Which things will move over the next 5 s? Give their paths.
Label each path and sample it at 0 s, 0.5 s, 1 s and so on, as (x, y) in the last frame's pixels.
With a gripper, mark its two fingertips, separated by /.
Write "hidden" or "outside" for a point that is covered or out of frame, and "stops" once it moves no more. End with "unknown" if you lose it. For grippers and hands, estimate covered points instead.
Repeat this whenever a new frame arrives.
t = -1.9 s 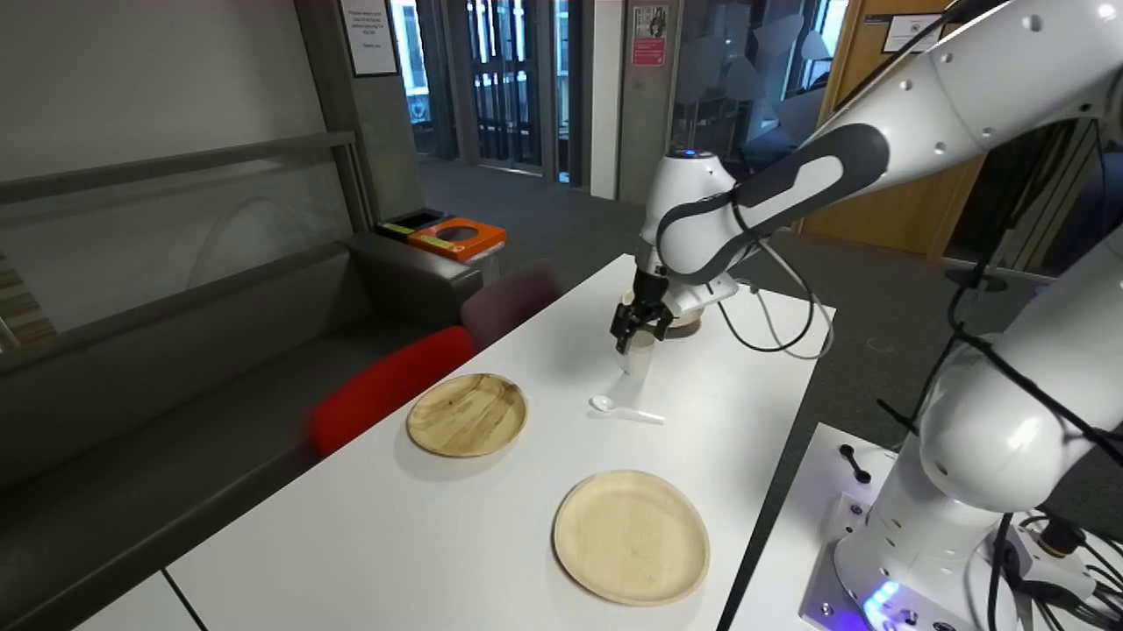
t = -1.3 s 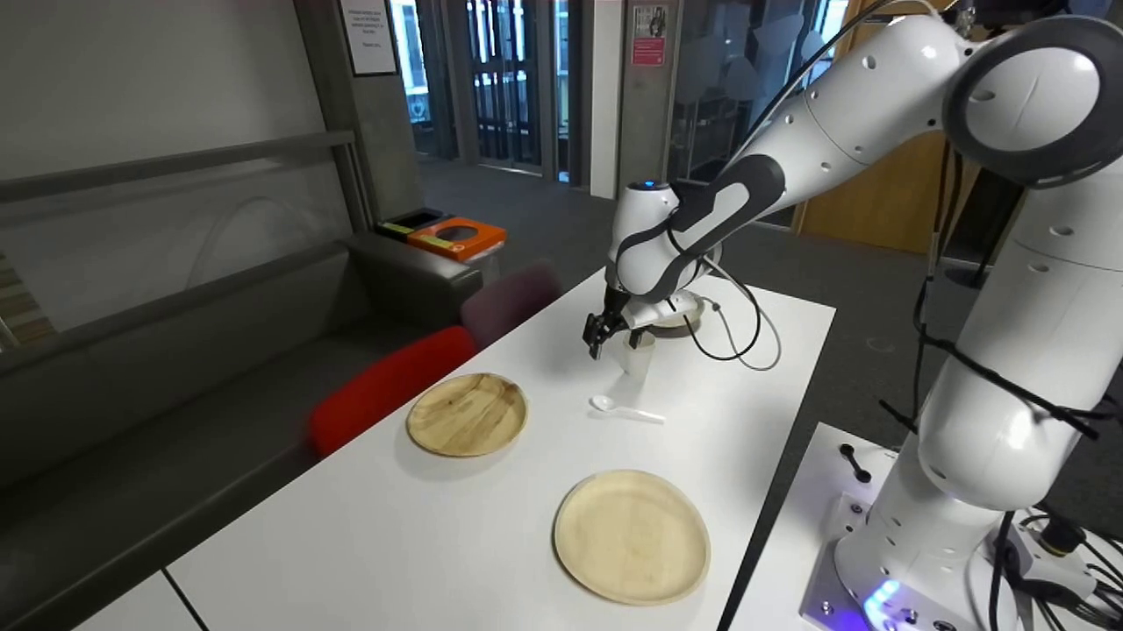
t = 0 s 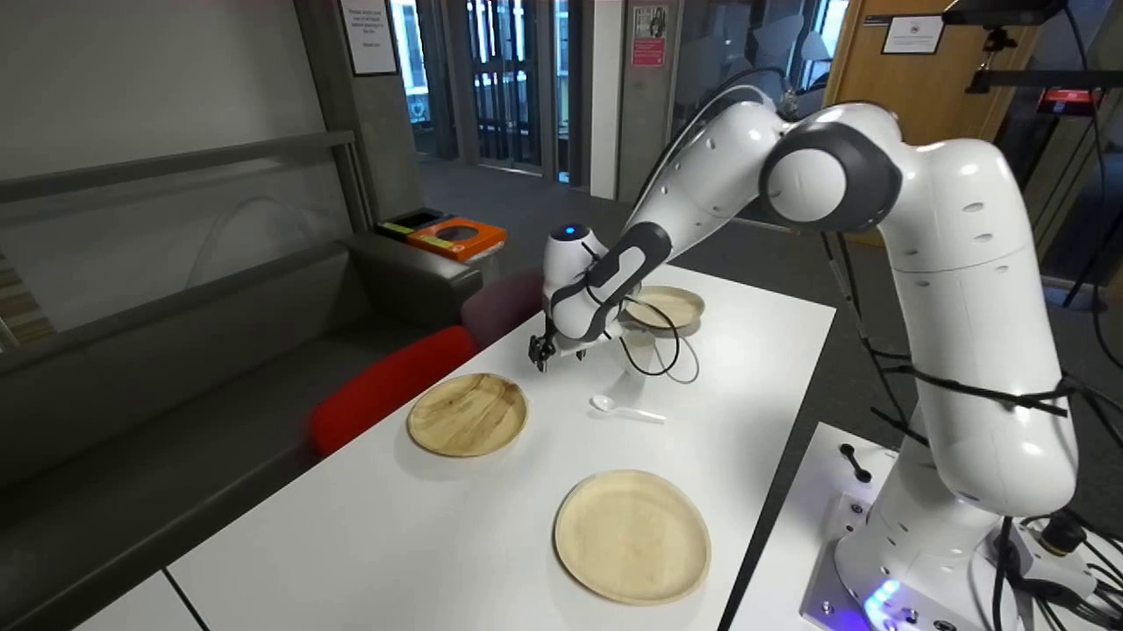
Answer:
wood-grain plate: (467, 414) (467, 414) (457, 420) (449, 426) stops
white plastic spoon: (511, 386) (511, 386) (507, 388) (505, 389) (505, 389) (505, 389) (505, 389) (505, 389) (507, 389) (509, 389) (535, 374)
gripper: (577, 357)/(544, 370) (561, 353)/(532, 371) (545, 366)/(515, 382) (536, 378)/(506, 393) (537, 380)/(519, 388) (536, 388)/(530, 391) (543, 384)/(520, 395) (541, 385)/(516, 397) (526, 397)/(520, 401) (523, 397)/(522, 397) (552, 386)/(552, 387)

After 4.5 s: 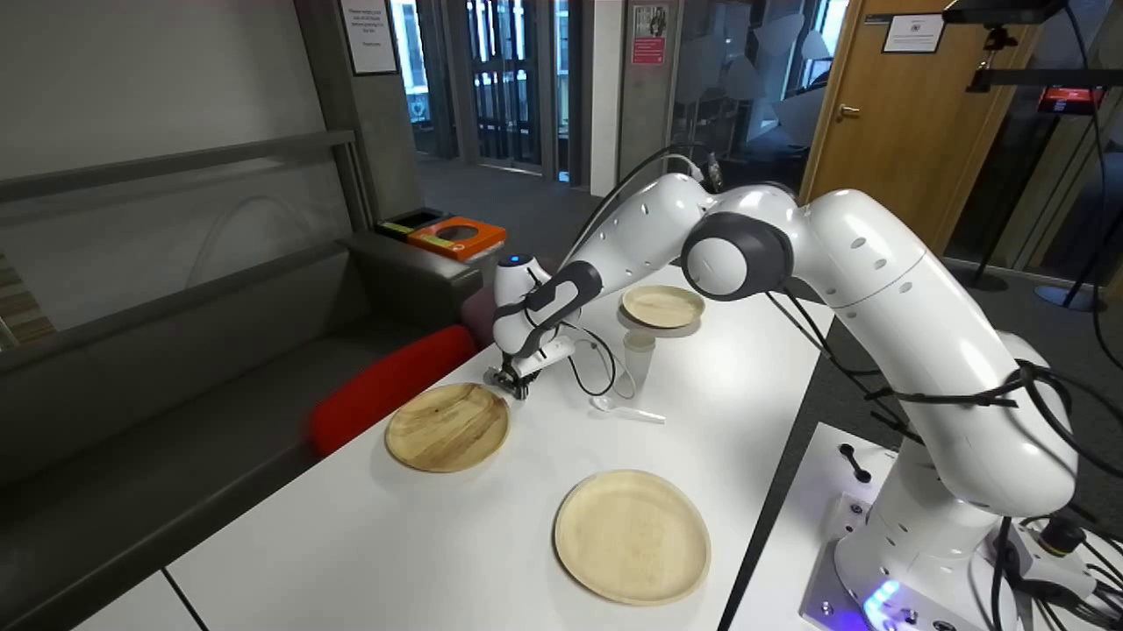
white plastic spoon: (509, 389) (537, 373) (579, 354) (609, 363) (583, 371) (551, 369) (547, 389) (548, 406) (557, 408) (558, 410) (547, 423)
gripper: (523, 396)/(522, 396) (555, 386)/(554, 386) (588, 362)/(588, 362) (620, 369)/(619, 369) (581, 378)/(580, 378) (538, 371)/(538, 371) (535, 389)/(534, 388) (548, 408)/(548, 408) (566, 404)/(565, 404) (576, 393)/(575, 392) (549, 396)/(548, 396)

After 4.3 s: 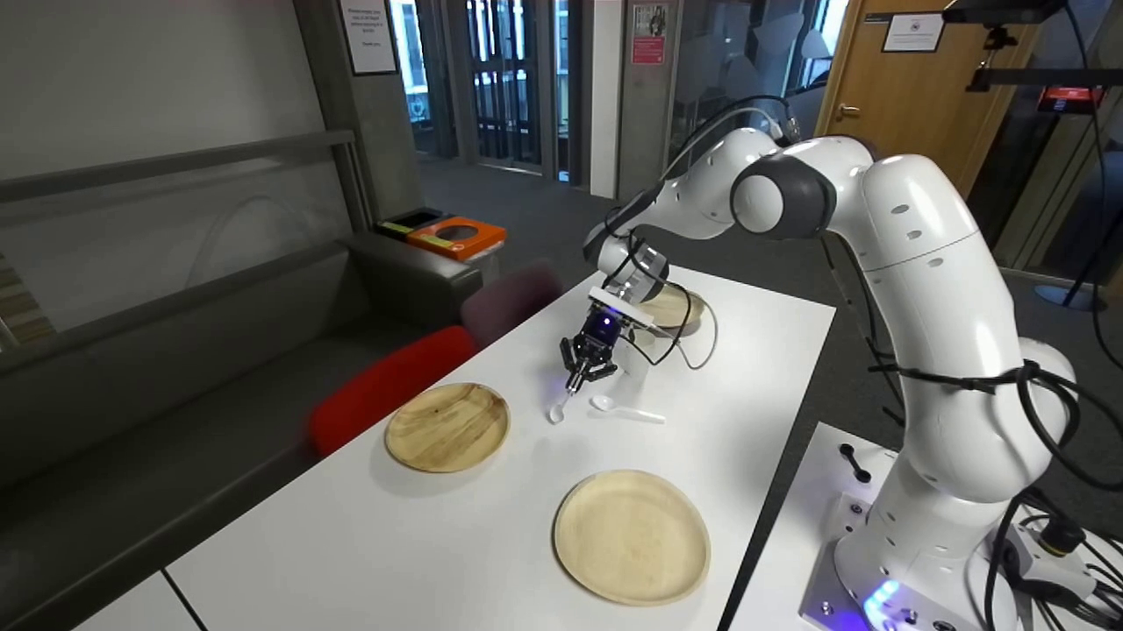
white plastic spoon: (563, 403) (552, 417) (541, 431) (531, 444) (540, 452) stops
gripper: (572, 395)/(571, 394) (567, 390)/(567, 390) (538, 419)/(537, 419) (543, 434)/(533, 423) (566, 394)/(537, 368) (580, 314)/(542, 292) (591, 329)/(548, 323) (594, 342)/(553, 348) (596, 340)/(557, 347) (601, 336)/(571, 357) (592, 342)/(577, 371)

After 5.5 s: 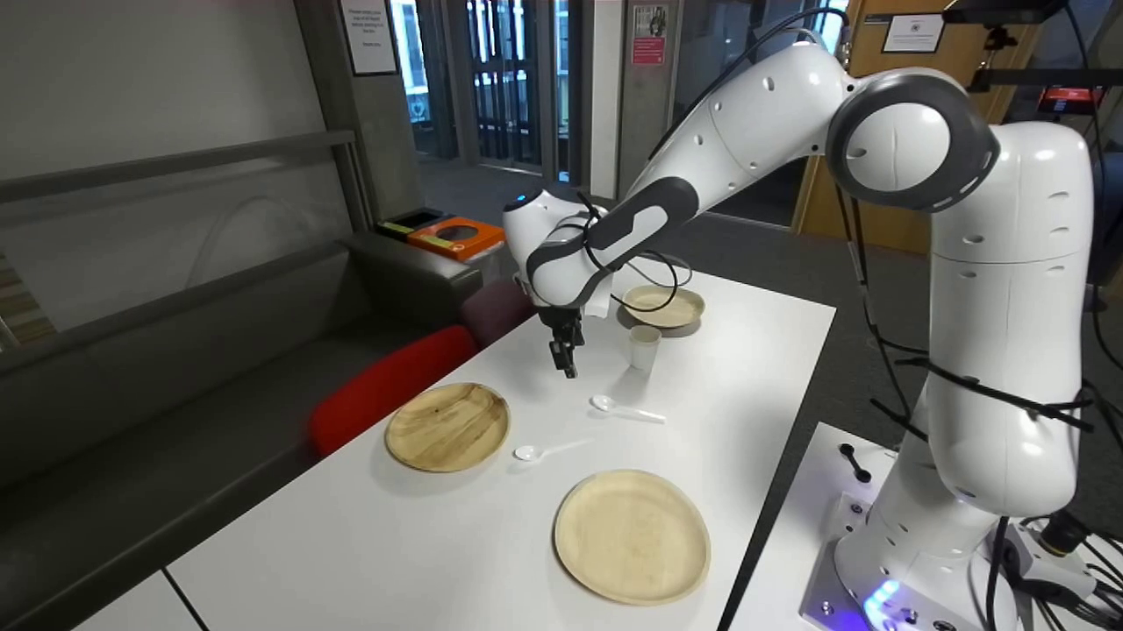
white plastic spoon: (549, 450) (549, 450) (549, 450) (549, 450) (549, 450) (549, 450) (549, 450) (547, 445) (545, 441) (546, 435) (555, 422)
gripper: (579, 345)/(573, 375) (578, 351)/(575, 382) (571, 387)/(574, 417) (562, 403)/(568, 433) (557, 418)/(567, 447) (558, 424)/(568, 453) (557, 432)/(564, 453) (558, 440)/(559, 444) (556, 437)/(556, 437) (558, 432)/(558, 432) (563, 420)/(563, 420)

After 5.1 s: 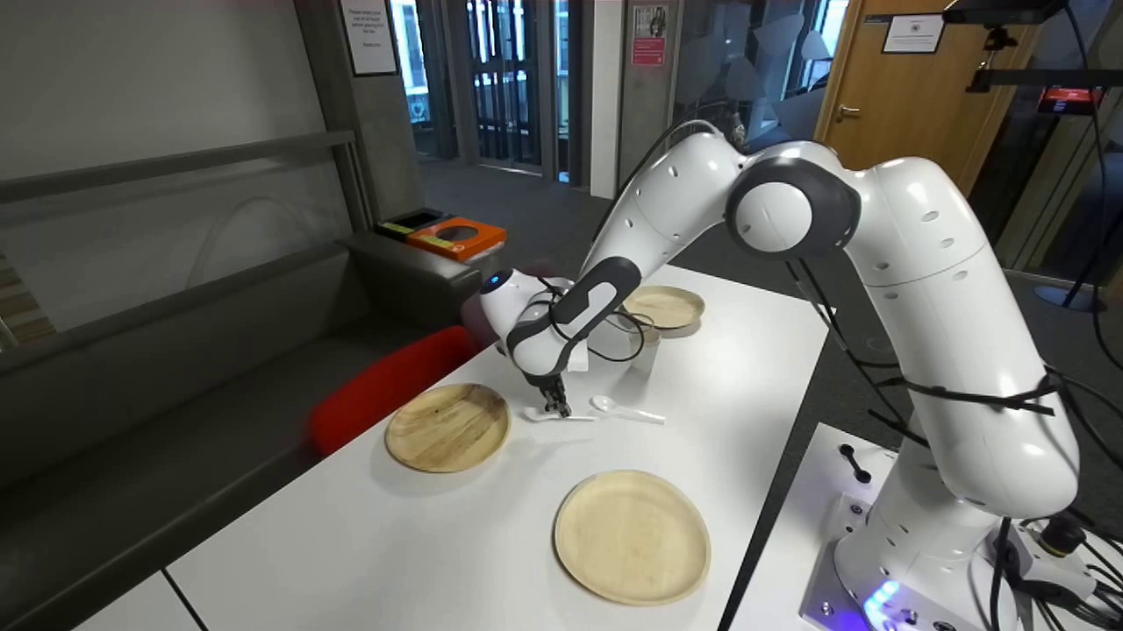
white plastic spoon: (558, 417) (584, 397) (636, 385) (672, 377) hidden hidden hidden hidden hidden hidden (646, 400)
gripper: (567, 413)/(567, 413) (590, 395)/(590, 395) (631, 381)/(631, 382) (678, 365)/(678, 366) (642, 351)/(642, 351) (640, 354)/(640, 355) (636, 366)/(637, 367) (632, 384)/(632, 384) (636, 385)/(637, 386) (640, 389)/(640, 390) (644, 397)/(644, 398)

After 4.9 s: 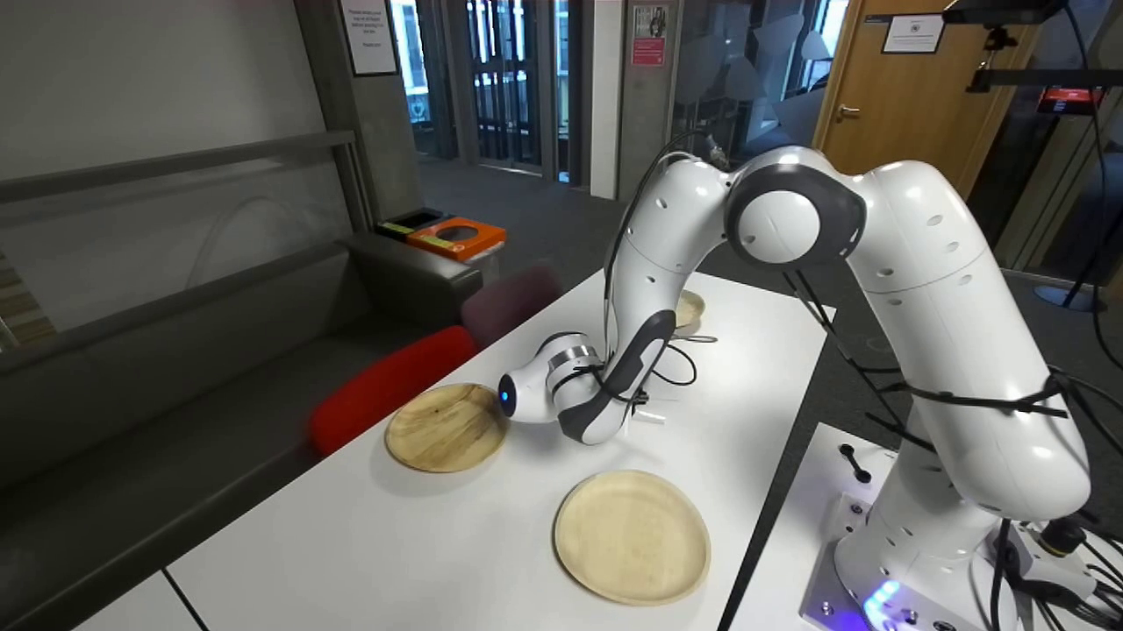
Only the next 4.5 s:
white plastic spoon: (646, 400) (649, 401) (643, 400) (639, 398) (637, 398) (637, 398) (639, 403) (638, 404) (632, 414) (626, 424)
gripper: (644, 396)/(644, 397) (649, 397)/(649, 397) (643, 396)/(643, 397) (637, 393)/(637, 394) (636, 392)/(636, 393) (636, 394)/(636, 394) (639, 398)/(639, 399) (637, 398)/(637, 399) (633, 389)/(634, 408) (630, 379)/(631, 418)

